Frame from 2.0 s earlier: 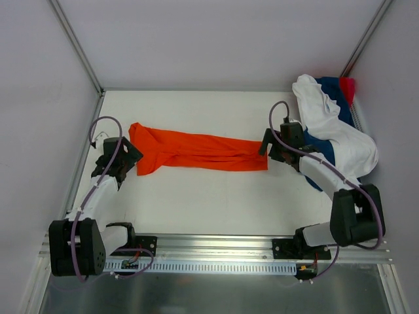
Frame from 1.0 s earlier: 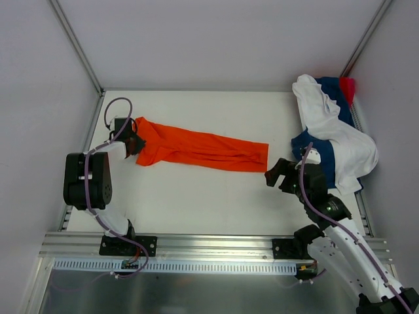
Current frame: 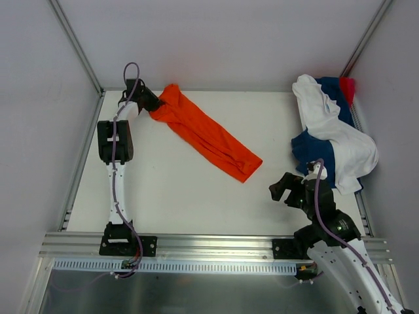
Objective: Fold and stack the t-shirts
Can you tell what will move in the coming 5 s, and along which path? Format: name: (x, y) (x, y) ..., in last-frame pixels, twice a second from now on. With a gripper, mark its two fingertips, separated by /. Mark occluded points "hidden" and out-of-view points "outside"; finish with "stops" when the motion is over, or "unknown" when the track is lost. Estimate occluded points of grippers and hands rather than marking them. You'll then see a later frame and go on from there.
orange t-shirt: (204, 133) (205, 131) (205, 130) (205, 130) (205, 130) (207, 128) (208, 128) (210, 141) (204, 158) (193, 157) (190, 156)
robot's left gripper: (164, 105)/(165, 103) (175, 79)/(178, 68) (160, 46)/(165, 40) (189, 151)/(202, 140) (215, 167)/(232, 158) (232, 165)/(248, 155) (235, 166)/(236, 166) (233, 180)/(233, 179) (200, 207)/(201, 207) (167, 200)/(168, 199) (156, 192)/(178, 187)
robot's right gripper: (271, 187)/(291, 191) (265, 186)/(286, 190) (266, 188)/(285, 191) (270, 185)/(289, 188) (276, 189)/(296, 193) (282, 190)/(302, 195) (280, 190)/(300, 195) (279, 190)/(299, 195) (272, 185)/(290, 190) (259, 190)/(276, 195) (243, 178)/(264, 179)

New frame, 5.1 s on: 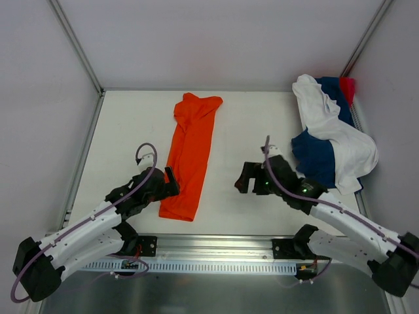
robot's left gripper: (156, 191)/(178, 186) (156, 204)/(176, 199) (156, 206)/(176, 199) (156, 208)/(176, 201) (156, 208)/(175, 201) (157, 207)/(172, 202) (159, 207)/(171, 203) (164, 206)/(165, 206) (168, 207)/(169, 207) (174, 207)/(174, 207) (175, 192)/(176, 192)
robot's right gripper: (235, 185)/(256, 185) (200, 215)/(221, 211) (186, 196)/(207, 196) (186, 208)/(207, 211) (192, 207)/(213, 212) (183, 208)/(199, 212) (189, 213)/(193, 214) (190, 213)/(193, 214) (197, 217)/(197, 217) (205, 214)/(206, 214) (207, 197)/(207, 197)

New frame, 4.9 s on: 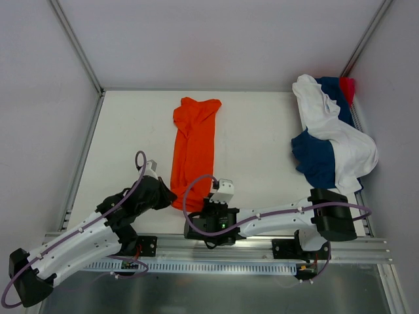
orange t-shirt: (194, 154) (194, 147) (194, 143) (194, 141) (194, 141) (194, 141) (194, 141) (194, 141) (194, 141) (195, 138) (196, 132)
robot's left gripper: (175, 196)/(175, 196) (175, 187)/(175, 187) (177, 171)/(178, 171) (182, 161)/(182, 161) (180, 158)/(183, 157) (168, 134)/(190, 128) (149, 136)/(172, 130) (147, 163)/(169, 159) (151, 170)/(172, 168) (150, 173)/(172, 170) (151, 175)/(173, 172)
robot's right gripper: (206, 203)/(206, 203) (208, 186)/(208, 186) (209, 169)/(210, 169) (211, 159)/(212, 159) (204, 151)/(224, 153) (211, 135)/(232, 135) (221, 134)/(221, 134) (205, 165)/(205, 165) (202, 163)/(202, 163) (194, 154)/(194, 154) (191, 135)/(208, 135)

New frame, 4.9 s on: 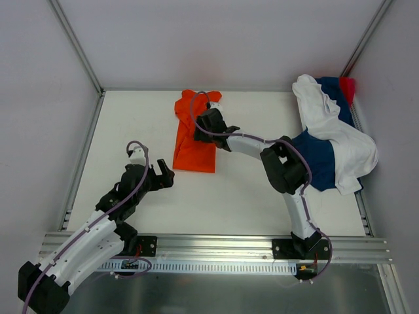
orange t-shirt: (196, 132) (196, 132) (196, 132) (196, 132) (196, 133) (197, 135) (197, 141) (197, 146) (197, 142) (196, 137) (197, 129)
robot's left gripper: (151, 175)/(172, 172) (161, 174)/(181, 171) (164, 171)/(178, 163) (169, 164)/(180, 157) (171, 163)/(181, 156) (173, 165)/(178, 160) (176, 170)/(176, 170) (172, 173)/(173, 172) (170, 164)/(171, 164) (175, 139)/(175, 139) (187, 116)/(187, 116)
robot's right gripper: (195, 136)/(205, 137) (215, 139)/(236, 140) (219, 169)/(236, 173) (205, 156)/(218, 162) (202, 163)/(211, 167) (203, 170)/(208, 172) (208, 177)/(208, 177) (209, 184)/(209, 184) (208, 167)/(208, 167) (211, 143)/(211, 143) (216, 126)/(216, 126)

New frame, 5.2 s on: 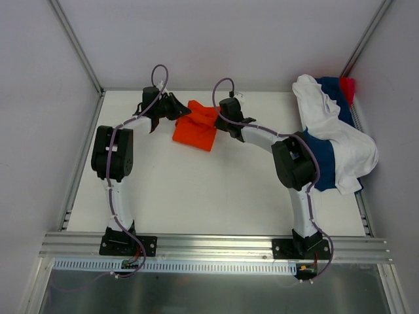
orange t-shirt: (198, 125) (200, 120) (200, 120) (200, 120) (200, 120) (200, 120) (223, 120) (222, 120) (203, 116) (164, 106) (132, 104)
robot's left gripper: (190, 111)/(191, 111) (189, 112)/(200, 106) (181, 95)/(195, 90) (166, 132)/(184, 127) (161, 133)/(177, 127) (169, 125)/(183, 117) (206, 125)/(218, 119) (216, 127)/(216, 127) (192, 121)/(192, 121) (158, 104)/(158, 104) (122, 102)/(123, 101)
robot's right gripper: (217, 123)/(217, 123) (213, 100)/(230, 107) (226, 89)/(246, 95) (229, 152)/(250, 154) (255, 170)/(273, 172) (265, 178)/(286, 183) (276, 178)/(296, 184) (291, 181)/(310, 189) (290, 183)/(308, 190) stops

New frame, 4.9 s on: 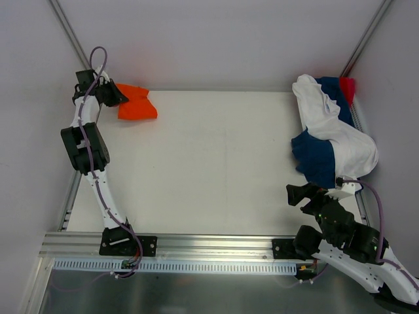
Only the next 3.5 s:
orange t-shirt: (135, 103) (126, 109) (122, 111) stops
robot's left gripper: (128, 99)/(129, 99) (113, 109)/(114, 109) (98, 115)/(111, 105) (120, 104)/(135, 95) (111, 106)/(136, 99) (115, 158)/(140, 153) (113, 161)/(138, 156) (110, 163)/(136, 157)
robot's right gripper: (289, 185)/(309, 191) (289, 185)/(310, 191) (289, 186)/(309, 191) (288, 186)/(309, 191) (291, 185)/(312, 190) (287, 184)/(312, 184) (299, 185)/(324, 185) (299, 185)/(324, 185)

